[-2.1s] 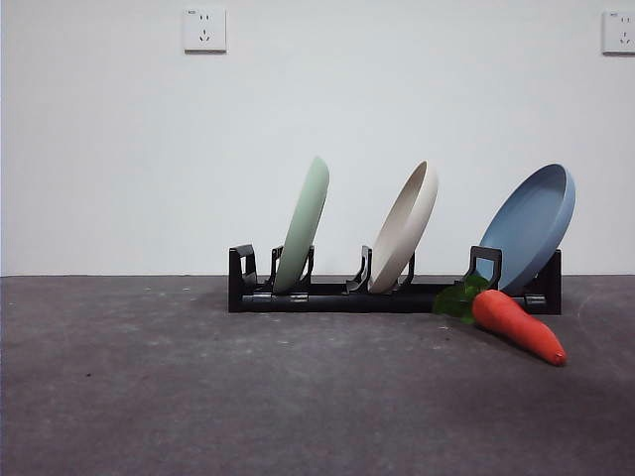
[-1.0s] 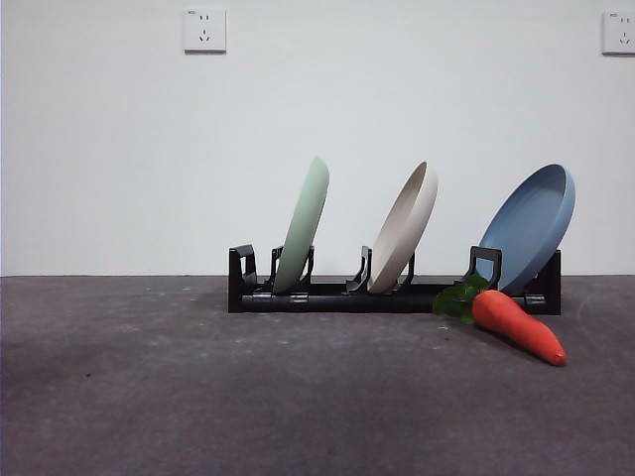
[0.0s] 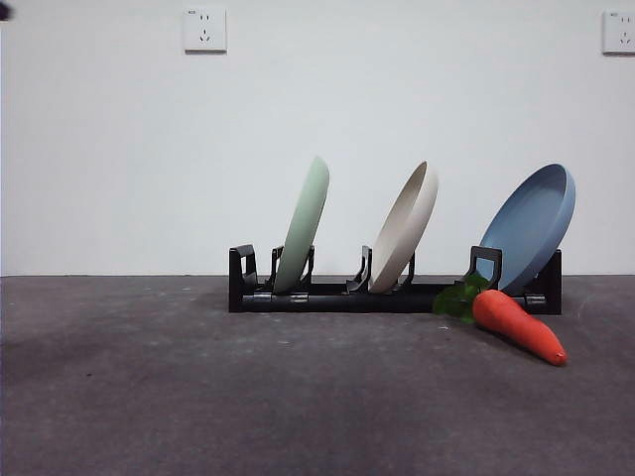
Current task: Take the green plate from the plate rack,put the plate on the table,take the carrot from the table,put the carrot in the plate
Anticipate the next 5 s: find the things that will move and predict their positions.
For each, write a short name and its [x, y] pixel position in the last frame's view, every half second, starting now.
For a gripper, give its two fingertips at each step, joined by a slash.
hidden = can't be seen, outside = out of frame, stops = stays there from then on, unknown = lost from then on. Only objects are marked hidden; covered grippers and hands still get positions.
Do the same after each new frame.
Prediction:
green plate: [302, 224] [302, 224] [302, 224] [302, 224] [302, 202] [296, 103] [292, 147] [327, 285] [339, 339] stops
left gripper: [14, 14]/[69, 0] [216, 101]/[276, 48] [287, 164]/[342, 141] [302, 192]/[347, 180] [310, 165]/[327, 168] [306, 54]/[321, 58] [323, 124]/[332, 134] [355, 292]/[365, 312] [367, 332]/[383, 359] [385, 198]/[393, 218] outside
right gripper: outside outside outside outside outside outside outside outside outside [581, 43]/[624, 73] [487, 211]/[568, 233]

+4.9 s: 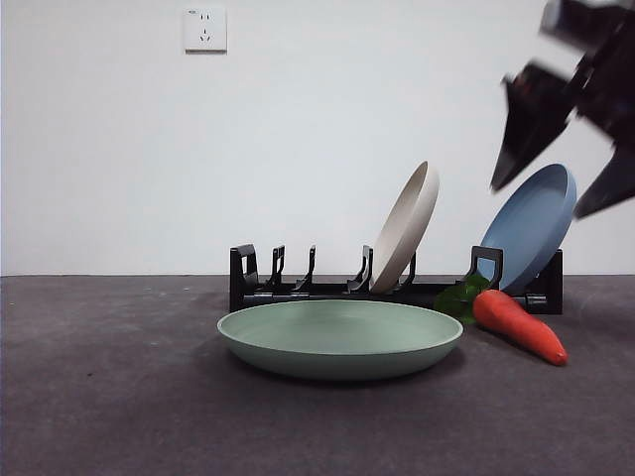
orange carrot with green leaves: [504, 319] [504, 319] [508, 319] [408, 250] [326, 306] [323, 321] stops
right gripper: [493, 190]/[574, 217] [465, 292]/[543, 297] [483, 329]/[525, 321] [390, 261]/[421, 253] [303, 317]/[352, 308] [320, 258]/[400, 263] [357, 150]/[453, 174] outside outside outside outside

